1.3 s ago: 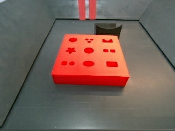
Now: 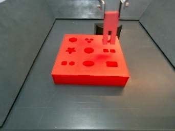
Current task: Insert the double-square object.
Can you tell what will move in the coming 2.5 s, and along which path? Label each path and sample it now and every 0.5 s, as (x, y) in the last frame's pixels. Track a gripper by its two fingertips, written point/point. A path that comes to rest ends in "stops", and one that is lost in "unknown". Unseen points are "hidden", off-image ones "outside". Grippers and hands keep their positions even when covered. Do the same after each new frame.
red double-square peg: (110, 26) (113, 30) (115, 34) (114, 38) (111, 42) (109, 46)
robot gripper: (103, 19)/(119, 19) (106, 23)/(122, 23) (109, 27)/(124, 27) (107, 32)/(122, 31) (105, 36)/(120, 36) (102, 40)/(117, 40)

